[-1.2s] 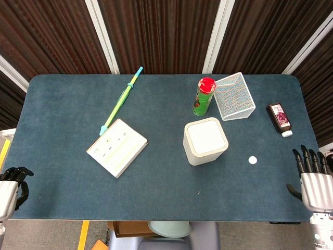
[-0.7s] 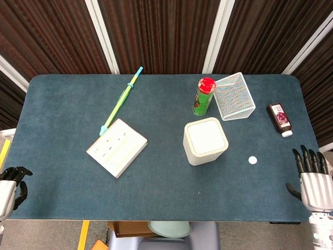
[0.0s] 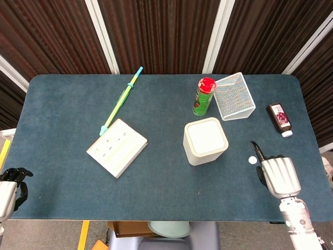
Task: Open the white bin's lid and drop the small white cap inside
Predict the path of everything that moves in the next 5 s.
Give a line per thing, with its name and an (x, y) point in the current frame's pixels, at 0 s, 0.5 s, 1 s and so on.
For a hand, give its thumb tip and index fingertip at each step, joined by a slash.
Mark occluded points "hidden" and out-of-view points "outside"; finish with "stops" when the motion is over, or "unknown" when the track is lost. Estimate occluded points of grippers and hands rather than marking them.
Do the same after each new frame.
right robot hand: (258, 167)/(252, 142) (228, 159)/(221, 138) (222, 164)/(213, 141) (227, 158)/(219, 134) (250, 159)/(246, 125) (265, 170)/(261, 136) (271, 174)/(266, 147) (266, 165)/(261, 148) (260, 165)/(255, 149) (257, 167)/(253, 151) (255, 167)/(251, 152)

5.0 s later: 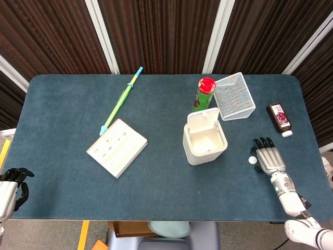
small white cap: (252, 160) (252, 160) (252, 160) (253, 162) (256, 160) (257, 156) (251, 152) (227, 144) hidden hidden hidden
right robot hand: (255, 167)/(251, 152) (254, 167)/(251, 153) (254, 166)/(252, 155) (255, 166)/(253, 157) (258, 164)/(256, 155) (259, 161)/(258, 151) (254, 157)/(253, 145) (230, 149)/(228, 138) (229, 152)/(226, 129) (250, 166)/(247, 131) (277, 180)/(276, 145)

